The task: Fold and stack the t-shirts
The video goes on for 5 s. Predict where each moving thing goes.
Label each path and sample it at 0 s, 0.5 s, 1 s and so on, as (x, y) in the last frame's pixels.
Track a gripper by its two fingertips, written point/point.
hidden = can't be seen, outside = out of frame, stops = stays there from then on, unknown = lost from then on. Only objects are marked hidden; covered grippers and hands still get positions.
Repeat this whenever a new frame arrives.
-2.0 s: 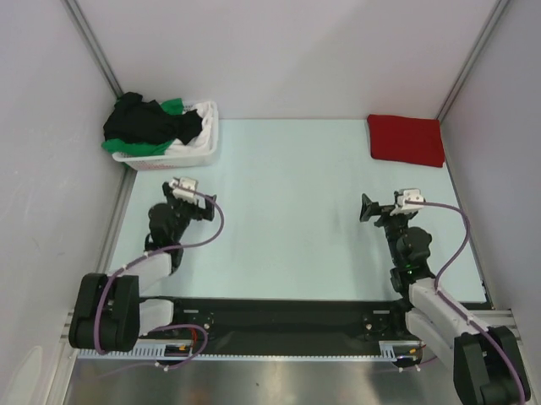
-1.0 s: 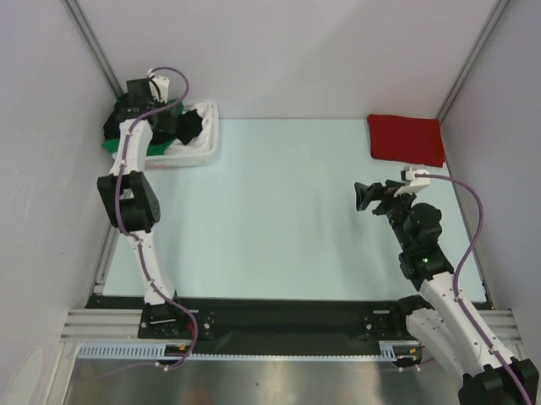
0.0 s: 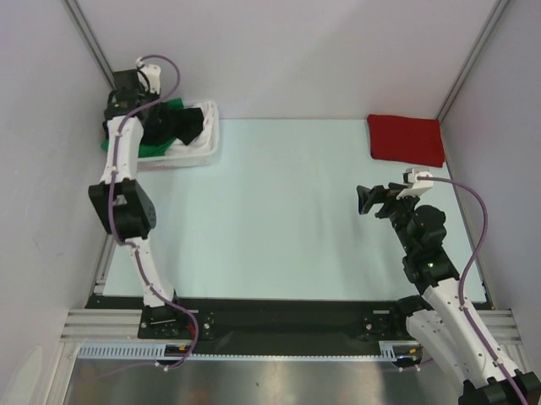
black t-shirt: (154, 122) (186, 156) (233, 215) (243, 225) (246, 225) (249, 225) (277, 218) (305, 212) (332, 205) (332, 205) (298, 169)
robot's left gripper: (156, 114)/(156, 114) (133, 97)/(133, 97) (238, 182)/(238, 182) (217, 170)/(237, 186) (181, 218)/(204, 229) (179, 216)/(202, 227) (172, 198)/(197, 210) (218, 191)/(234, 209) (293, 247)/(294, 272) (296, 252)/(297, 257) (242, 156)/(242, 156)
robot's right gripper: (359, 186)/(388, 183) (349, 177)/(376, 169) (339, 181)/(363, 175) (296, 213)/(314, 210) (252, 259)/(275, 246) (272, 246)/(272, 246) (287, 136)/(287, 136) (382, 128)/(382, 128) (404, 155)/(404, 155) (406, 157)/(406, 157) (425, 122)/(425, 122)

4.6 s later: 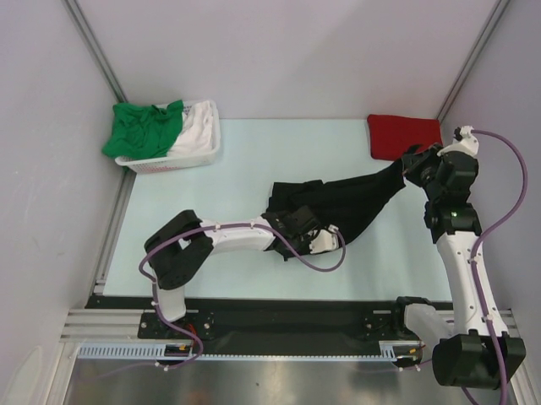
black t-shirt: (332, 205) (290, 160) (288, 176) (296, 165) (304, 112) (296, 171) (292, 181) (292, 181) (293, 178) stops
robot's left gripper: (295, 251)/(295, 251) (222, 134)/(222, 134) (139, 115)/(139, 115) (184, 91)/(184, 91) (186, 73)/(186, 73) (209, 200)/(209, 200) (206, 221)/(206, 221) (204, 219)/(204, 219) (203, 219)/(203, 219) (203, 220)/(203, 220) (203, 213)/(208, 220)
robot's right gripper: (406, 157)/(406, 157) (433, 112)/(433, 112) (467, 113)/(467, 113) (405, 88)/(405, 88) (420, 63)/(420, 63) (370, 220)/(370, 220) (366, 225)/(378, 235) (351, 216)/(369, 225) (360, 211)/(362, 212) (389, 190)/(389, 190) (388, 163)/(398, 170)

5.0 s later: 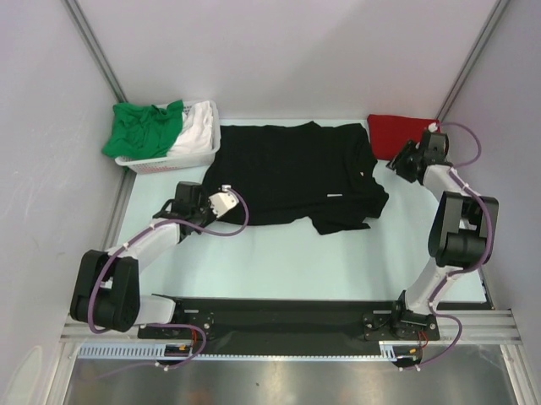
black t-shirt: (293, 175) (293, 175) (292, 177) (292, 177) (292, 177) (297, 174) (312, 188) (286, 216) (280, 114) (291, 140) (297, 188)
robot's left gripper: (203, 213)/(207, 219) (194, 210)/(203, 223) (190, 220)/(199, 232) (187, 219)/(196, 230) (195, 225)/(195, 225) (183, 196)/(183, 196) (110, 144)/(110, 144) (143, 112)/(143, 112) (156, 61)/(156, 61) (191, 164)/(191, 164) (195, 235)/(195, 235)
robot's right gripper: (388, 166)/(397, 172) (390, 191)/(398, 194) (366, 230)/(377, 235) (361, 224)/(374, 225) (361, 217)/(362, 217) (380, 184)/(380, 184) (458, 157)/(458, 157) (425, 82)/(425, 82) (442, 28)/(442, 28) (415, 145)/(415, 145) (395, 221)/(395, 221)

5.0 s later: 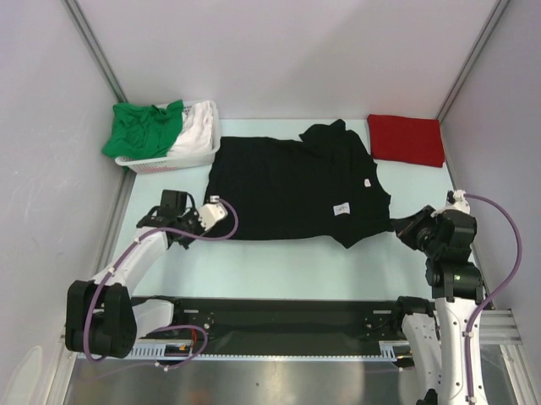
robot's left gripper: (195, 235)/(195, 235) (185, 223)/(197, 239) (199, 217)/(205, 226) (194, 248)/(198, 263) (197, 253)/(197, 253) (203, 212)/(203, 212) (203, 203)/(203, 203) (191, 181)/(204, 190) (197, 199)/(208, 210) (202, 211)/(206, 218) (200, 216)/(200, 216)
robot's right gripper: (395, 221)/(395, 221) (387, 229)/(387, 229) (387, 217)/(387, 217) (388, 218)/(388, 218) (390, 222)/(390, 222) (380, 191)/(380, 191) (375, 165)/(375, 165) (371, 156)/(381, 159) (383, 193)/(397, 202) (382, 222)/(387, 225) (391, 231)/(391, 231)

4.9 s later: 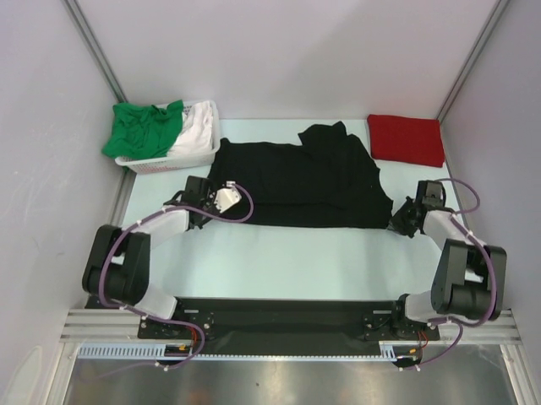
black t-shirt: (298, 181) (294, 204) (291, 213) stops
robot's left gripper: (202, 215)/(202, 215) (191, 244)/(191, 244) (176, 225)/(187, 242) (184, 220)/(194, 234) (189, 225)/(190, 226) (190, 226)/(190, 226) (186, 223)/(189, 226) (176, 204)/(194, 214) (181, 179)/(195, 181) (184, 181)/(199, 179) (192, 179)/(192, 179)
robot's right gripper: (389, 227)/(389, 227) (393, 246)/(393, 246) (396, 232)/(407, 247) (336, 236)/(351, 232) (338, 246)/(341, 244) (335, 225)/(336, 224) (319, 209)/(330, 200) (352, 160)/(370, 160) (342, 134)/(353, 138) (335, 144)/(346, 147) (341, 148)/(349, 150)

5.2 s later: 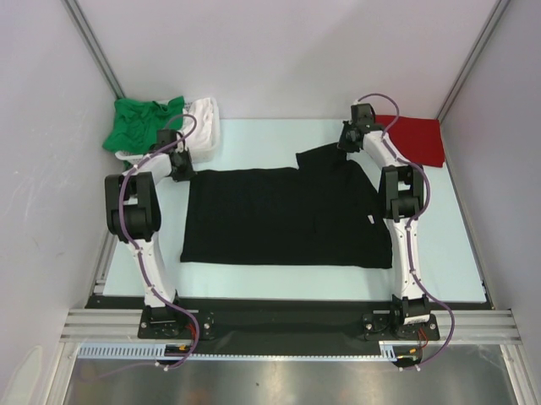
black t-shirt: (291, 214) (291, 213) (289, 216) (288, 218) (287, 231) (287, 231) (287, 231) (287, 228) (287, 226) (287, 231) (287, 232)
robot's left gripper: (195, 179)/(195, 179) (193, 185)/(194, 185) (189, 183)/(197, 181) (199, 186)/(199, 186) (189, 202)/(189, 202) (173, 199)/(183, 213) (189, 198)/(190, 212) (185, 178)/(185, 178) (185, 185)/(185, 185) (183, 216)/(183, 216) (186, 199)/(189, 214)
robot's right gripper: (339, 150)/(339, 150) (339, 139)/(339, 139) (335, 170)/(335, 170) (341, 176)/(341, 176) (351, 217)/(351, 217) (352, 224)/(352, 224) (352, 222)/(352, 222) (357, 191)/(357, 191) (358, 179)/(358, 179) (362, 226)/(362, 226) (361, 226)/(371, 231)

